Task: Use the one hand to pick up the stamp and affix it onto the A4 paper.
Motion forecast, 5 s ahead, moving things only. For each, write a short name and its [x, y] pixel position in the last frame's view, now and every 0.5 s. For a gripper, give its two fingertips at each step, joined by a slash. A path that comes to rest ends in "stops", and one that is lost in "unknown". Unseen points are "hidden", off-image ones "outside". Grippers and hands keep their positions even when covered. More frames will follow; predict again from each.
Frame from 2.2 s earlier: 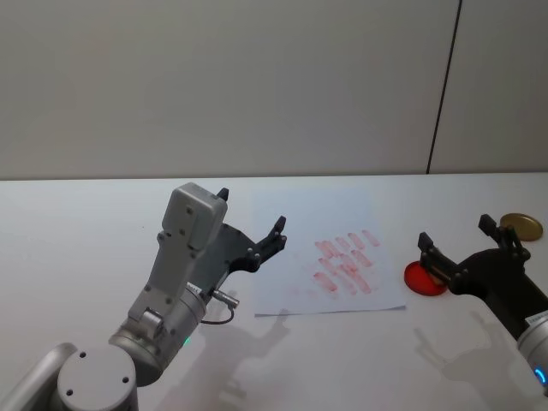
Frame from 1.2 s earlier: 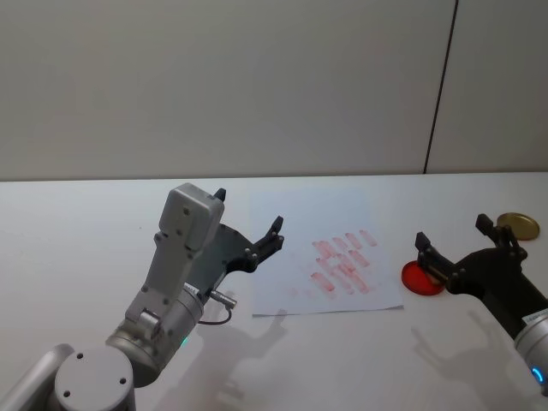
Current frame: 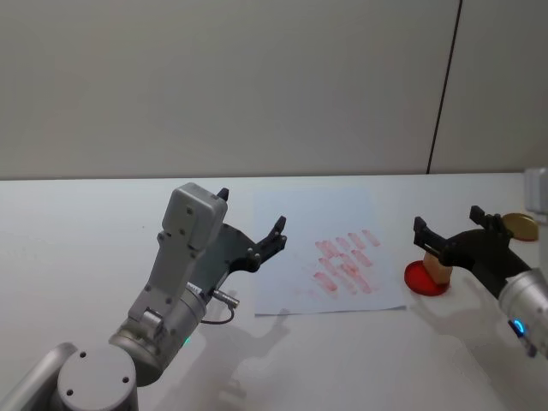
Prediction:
wooden stamp: [438, 268] [438, 268] [438, 268] [437, 268] [435, 269] [433, 271] [430, 267] [427, 262] [410, 218] [366, 233] [342, 266]
robot's right gripper: [415, 224]/[467, 213] [411, 229]/[461, 222] [405, 243]/[454, 237] [409, 256]/[442, 251] [420, 259]/[431, 257] [424, 265]/[435, 264] [426, 269]/[437, 268] [416, 253]/[427, 250] [394, 209]/[406, 205] [352, 228]/[362, 222] [329, 263]/[339, 257]

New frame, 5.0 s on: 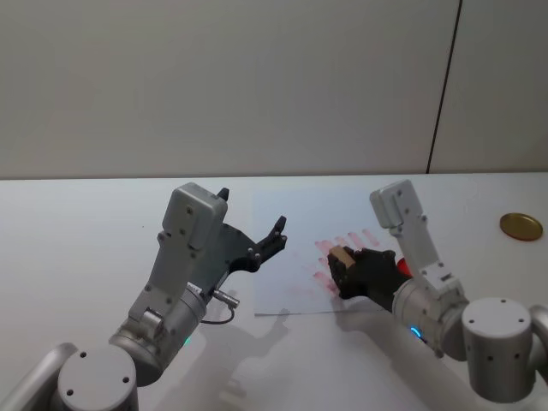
wooden stamp: [342, 266] [344, 276] [343, 283] [342, 286] [343, 285] [349, 268] [376, 229] [422, 215] [452, 236] [438, 246] [435, 247]
robot's right gripper: [329, 263]/[339, 257] [330, 275]/[340, 270] [333, 283]/[342, 278] [332, 293]/[342, 288] [332, 297]/[341, 293] [337, 278]/[347, 273] [356, 218]/[367, 213] [417, 210]/[429, 206] [438, 238]/[450, 234] [425, 246]/[440, 242] [415, 242]/[452, 232]

